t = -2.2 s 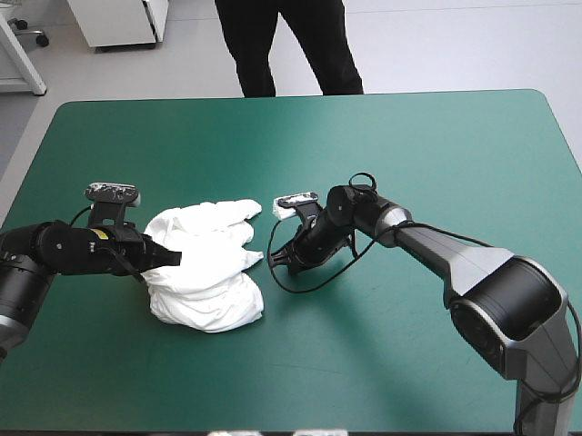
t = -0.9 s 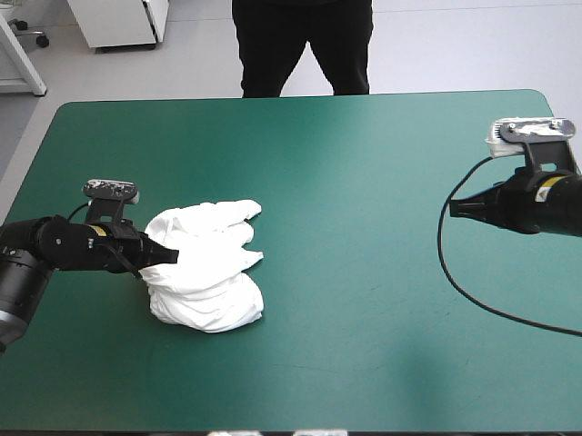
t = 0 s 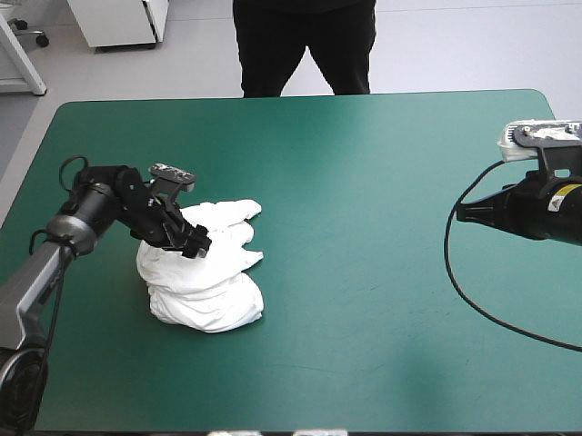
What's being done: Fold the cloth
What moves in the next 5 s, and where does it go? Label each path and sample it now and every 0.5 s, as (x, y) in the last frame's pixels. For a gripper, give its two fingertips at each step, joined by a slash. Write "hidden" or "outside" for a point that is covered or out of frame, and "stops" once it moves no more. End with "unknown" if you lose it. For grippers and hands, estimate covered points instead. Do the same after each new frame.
white T-shirt: (204, 267) (206, 268) (225, 273) (286, 295) (300, 296) (314, 298) stops
left gripper: (167, 247)/(196, 255) (181, 255)/(212, 264) (211, 261)/(218, 264) (272, 277)/(280, 281) (276, 264)/(294, 272) (279, 251)/(308, 263) (271, 250)/(298, 261) (262, 250)/(288, 259) (266, 253)/(283, 259) (277, 258)/(284, 260) (277, 258)/(284, 260)
right gripper: (502, 196)/(509, 195) (502, 196)/(509, 195) (502, 196)/(509, 195) (502, 195)/(509, 194) (502, 195)/(509, 194) (502, 194)/(509, 193) (502, 194)/(509, 193) (502, 194)/(509, 193) (501, 194)/(508, 193) (469, 205)/(487, 203) (403, 231)/(440, 226)

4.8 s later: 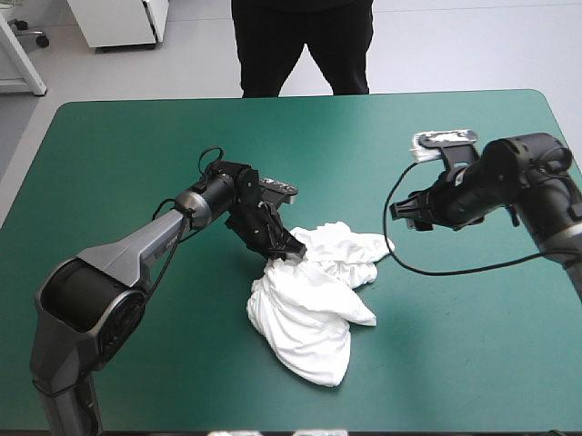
white T-shirt: (315, 298) (315, 298) (314, 298) (313, 298) (300, 237) (284, 161) (248, 93) (232, 139) (242, 239) (241, 267) (246, 264)
left gripper: (277, 258)/(284, 260) (277, 258)/(284, 260) (277, 258)/(284, 260) (277, 258)/(284, 260) (250, 194)/(257, 197) (216, 114)/(224, 118) (160, 21)/(170, 27) (117, 46)/(126, 52) (184, 181)/(192, 184) (223, 198)/(232, 200) (217, 196)/(239, 199)
right gripper: (414, 226)/(450, 223) (387, 239)/(424, 231) (382, 245)/(406, 240) (378, 250)/(388, 249) (397, 196)/(404, 195) (422, 126)/(429, 124) (456, 42)/(464, 38) (460, 67)/(468, 62) (419, 184)/(426, 182) (376, 194)/(386, 193) (376, 200)/(407, 196)

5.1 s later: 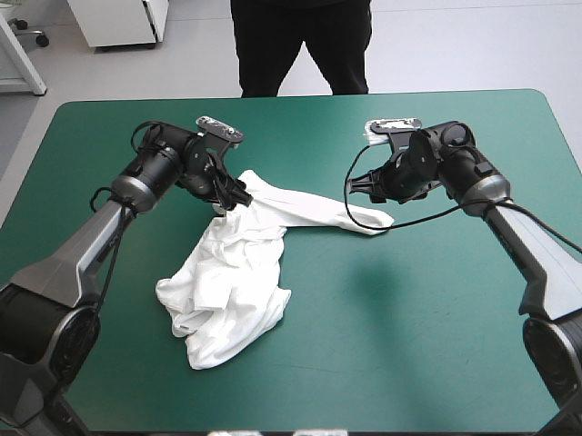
white T-shirt: (247, 263) (247, 263) (247, 263) (247, 263) (247, 263) (248, 263) (248, 263) (248, 263) (247, 263) (258, 210) (276, 125)
left gripper: (216, 195)/(241, 199) (151, 187)/(181, 190) (141, 263)/(171, 266) (146, 282)/(174, 289) (160, 288)/(183, 296) (176, 292)/(182, 294) (176, 292)/(182, 294) (176, 292)/(182, 294) (173, 292)/(179, 294) (116, 184)/(123, 187) (26, 11)/(35, 15)
right gripper: (376, 201)/(411, 197) (393, 202)/(431, 196) (397, 205)/(434, 199) (399, 207)/(436, 202) (399, 209)/(436, 204) (394, 211)/(431, 206) (377, 219)/(411, 214) (374, 226)/(404, 222) (373, 229)/(389, 226) (420, 147)/(428, 144) (494, 15)/(504, 11)

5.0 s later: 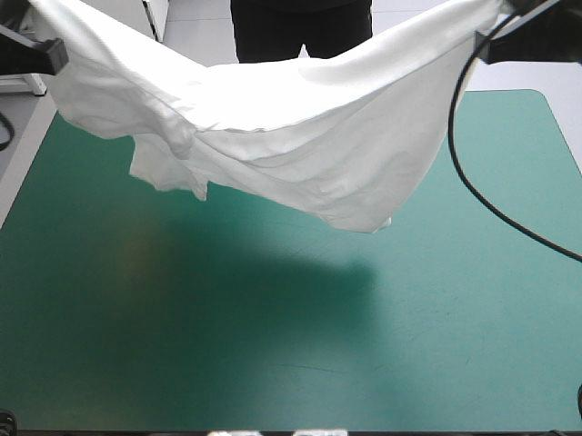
white T-shirt: (277, 121) (274, 159) (286, 239) (286, 262) (286, 271) stops
left gripper: (22, 2)/(31, 6) outside (6, 61)/(14, 68) (134, 133)/(142, 137) (183, 147)/(189, 150) (187, 154)/(200, 157) (177, 159)/(200, 162) (131, 174)/(160, 178) (114, 242)/(145, 245) (128, 259)/(161, 263) (148, 263)/(166, 266)
right gripper: (498, 8)/(507, 5) outside (547, 17)/(556, 12) (440, 125)/(448, 123) (413, 150)/(420, 149) (414, 156)/(432, 155) (417, 162)/(452, 161) (433, 169)/(471, 166) (437, 172)/(476, 168) stops

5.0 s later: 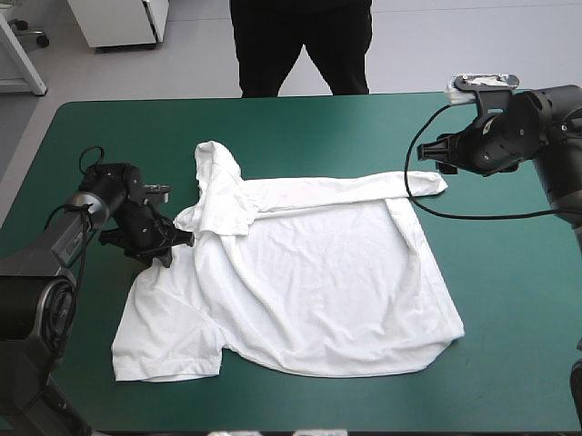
white T-shirt: (286, 275) (267, 260) (234, 239) (221, 227) (216, 218) stops
left gripper: (149, 263)/(167, 266) (110, 246)/(118, 247) (79, 196)/(86, 197) (77, 170)/(85, 170) (80, 153)/(94, 152) (80, 144)/(112, 143) (121, 187)/(157, 192) (171, 240)/(208, 252) (220, 307)/(253, 324) (236, 332)/(265, 348) (246, 333)/(270, 350)
right gripper: (439, 172)/(477, 168) (442, 172)/(481, 168) (436, 172)/(474, 169) (426, 174)/(465, 172) (419, 176)/(458, 174) (425, 177)/(463, 174) stops

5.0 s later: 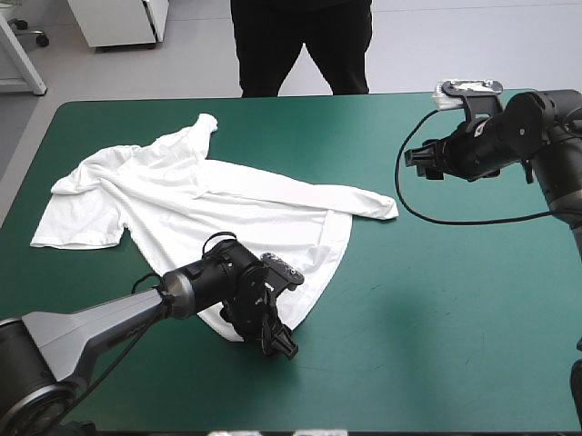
white T-shirt: (216, 218) (216, 217) (216, 217) (216, 217) (216, 217) (216, 215) (230, 178) (244, 141) (271, 134) (271, 146) (272, 75)
left gripper: (246, 333)/(272, 352) (248, 332)/(255, 337) (248, 332)/(255, 337) (248, 332)/(255, 337) (249, 332)/(256, 337) (248, 327)/(254, 331) (197, 205)/(205, 210) (147, 83)/(155, 88) (103, 21)/(112, 27) outside outside
right gripper: (427, 177)/(466, 173) (418, 182)/(456, 177) (390, 204)/(427, 195) (378, 211)/(411, 203) (381, 214)/(400, 209) (384, 213)/(390, 211) (402, 125)/(409, 123) (420, 38)/(427, 34) (445, 2)/(453, 0) outside outside

